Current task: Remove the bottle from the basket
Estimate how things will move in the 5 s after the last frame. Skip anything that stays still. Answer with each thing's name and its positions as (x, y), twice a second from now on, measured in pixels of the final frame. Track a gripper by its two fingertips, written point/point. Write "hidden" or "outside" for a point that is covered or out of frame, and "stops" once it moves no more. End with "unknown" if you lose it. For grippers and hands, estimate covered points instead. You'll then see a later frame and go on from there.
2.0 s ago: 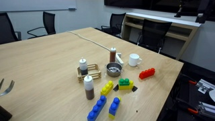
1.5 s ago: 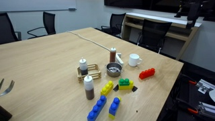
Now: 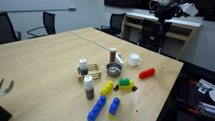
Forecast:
squeeze bottle with dark liquid: (84, 68) (84, 68) (84, 68) (84, 68) (84, 68) (84, 68) (84, 68) (84, 68) (84, 68) (84, 67) (83, 61)
gripper: (154, 37)/(151, 43) (129, 47)/(126, 55) (116, 48)/(112, 55) (116, 49)/(112, 56) (106, 49)/(102, 56) (96, 54)/(94, 61) (88, 57)/(87, 64) (85, 63)/(83, 70) (85, 62)/(83, 68) (85, 63)/(83, 67) (84, 56)/(83, 60)

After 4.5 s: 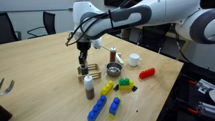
squeeze bottle with dark liquid: (84, 67) (83, 61) (82, 42) (84, 33) (86, 31) (89, 35) (89, 36) (86, 39) (84, 44) (83, 52) (80, 68)
gripper: (85, 63)/(83, 67) (84, 55)/(82, 60) (83, 36)/(81, 40) (85, 27)/(81, 30) (88, 23)/(83, 26) (91, 29)/(86, 31) (91, 29)/(86, 32) (89, 33)/(85, 36) (84, 33)/(78, 36) (82, 46)/(77, 51) (81, 53)/(77, 59)

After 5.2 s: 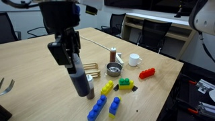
squeeze bottle with dark liquid: (78, 76) (70, 99) (73, 115) (80, 120) (84, 120) (85, 120) (84, 120) (82, 120) (80, 120) hidden hidden
gripper: (77, 64)/(73, 72) (66, 85)/(63, 97) (69, 103)/(69, 114) (75, 114)/outside (77, 114)/outside (80, 114)/outside (82, 117)/outside outside (73, 118)/outside (72, 118)/outside (70, 112)/outside

